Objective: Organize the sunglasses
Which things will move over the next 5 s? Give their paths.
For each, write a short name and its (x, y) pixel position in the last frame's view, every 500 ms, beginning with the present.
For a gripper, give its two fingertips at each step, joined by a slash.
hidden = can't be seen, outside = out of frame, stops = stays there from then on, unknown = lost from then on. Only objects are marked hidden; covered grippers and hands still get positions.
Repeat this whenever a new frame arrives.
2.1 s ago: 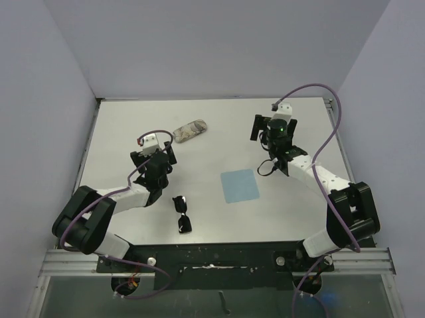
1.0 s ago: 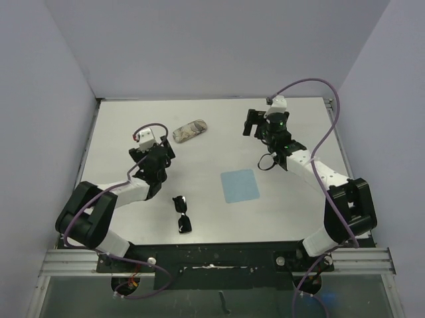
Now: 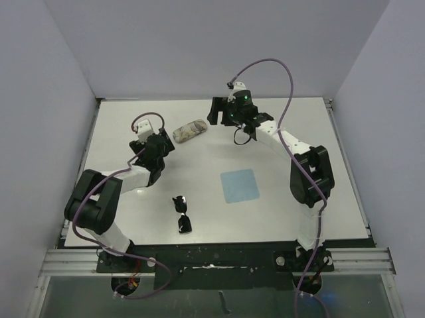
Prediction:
patterned glasses case: (190, 131) (190, 131) (190, 131) (190, 131) (190, 131) (190, 131) (194, 134) (198, 138) (206, 145) (208, 156) (207, 159)
robot's left gripper: (146, 148)/(164, 140) (150, 146)/(166, 139) (164, 126)/(180, 120) (171, 122)/(188, 124) (174, 121)/(190, 126) (180, 126)/(195, 131) (185, 131)/(194, 134) (193, 137)/(201, 141) (201, 148)/(210, 152) (202, 156)/(211, 161) (202, 159)/(211, 163)
robot's right gripper: (209, 118)/(227, 117) (210, 126)/(226, 125) (226, 133)/(244, 132) (236, 131)/(253, 132) (239, 132)/(256, 133) (238, 132)/(255, 133) (238, 132)/(255, 133) (238, 134)/(255, 135) (242, 132)/(260, 134) stops

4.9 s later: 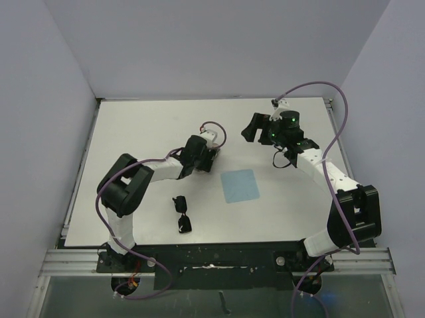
robot's left gripper: (201, 159)/(210, 163) (202, 159)/(211, 163) (200, 159)/(213, 164) (197, 157)/(210, 162) (192, 151)/(205, 155) (173, 155)/(177, 155) (160, 166)/(161, 165) (154, 167)/(156, 166) stops
robot's right gripper: (243, 133)/(261, 135) (243, 133)/(261, 135) (243, 133)/(261, 135) (243, 134)/(261, 136) (240, 140)/(258, 141) (219, 155)/(234, 153) (208, 166)/(217, 163) (202, 169)/(208, 167) (194, 163)/(200, 161) (203, 151)/(206, 150) (216, 126)/(220, 125)

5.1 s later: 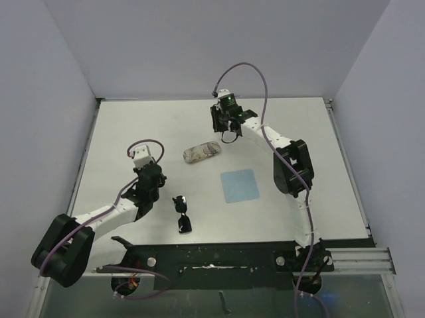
patterned glasses case: (202, 152) (202, 152) (199, 157) (197, 160) stops
robot's right gripper: (215, 127)/(219, 126) (211, 135)/(215, 134) (207, 150)/(211, 149) (208, 158)/(213, 156) (206, 152)/(217, 149) (192, 157)/(206, 150) (188, 159)/(203, 152) (188, 164)/(203, 156) (190, 166)/(204, 158) (191, 168)/(205, 159) (188, 169)/(201, 161)

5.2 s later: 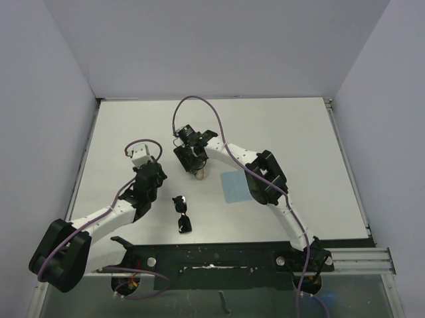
patterned glasses case: (197, 163) (203, 169) (209, 176) stops
robot's right gripper: (189, 169)/(200, 162) (195, 174)/(206, 168) (203, 180)/(215, 175) (202, 181)/(216, 174) (203, 180)/(217, 171) (203, 183)/(216, 174) stops

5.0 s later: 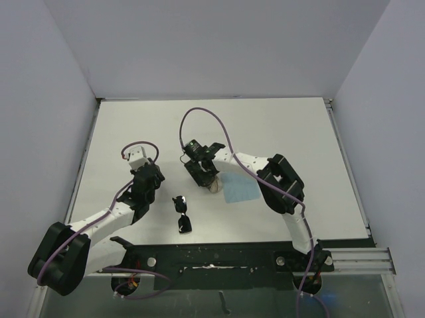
patterned glasses case: (209, 179) (211, 165) (215, 144) (214, 139) (211, 143) (209, 144) (208, 143) (205, 143) (203, 143) stops
robot's left gripper: (153, 167)/(156, 166) (155, 167)/(158, 166) (167, 154)/(171, 153) (178, 142)/(184, 142) (193, 139)/(198, 141) (192, 137)/(193, 140) (196, 142)/(197, 146) stops
robot's right gripper: (204, 181)/(214, 174) (205, 166)/(217, 159) (207, 152)/(217, 144) (209, 146)/(215, 138) (207, 151)/(211, 142) (208, 152)/(211, 144) (205, 151)/(208, 143) (202, 151)/(205, 143) (199, 151)/(203, 143) stops

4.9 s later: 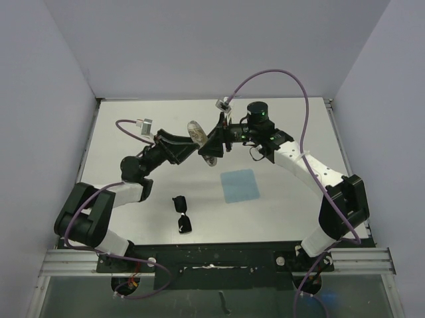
patterned glasses case: (202, 144) (201, 144) (201, 144) (202, 144) (207, 134) (206, 133) (206, 133) (205, 133) stops
robot's left gripper: (197, 140)/(198, 144) (194, 138)/(196, 144) (195, 137)/(197, 143) (198, 138)/(198, 144) (197, 133)/(197, 139) (196, 127)/(196, 134) (196, 125)/(198, 134) (197, 125)/(199, 134) (190, 126)/(193, 135) (195, 128)/(197, 136) (198, 128)/(199, 136)
robot's right gripper: (199, 152)/(202, 144) (198, 152)/(200, 144) (198, 153)/(200, 144) (199, 153)/(201, 145) (205, 144)/(205, 135) (205, 142)/(203, 133) (203, 142)/(203, 133) stops

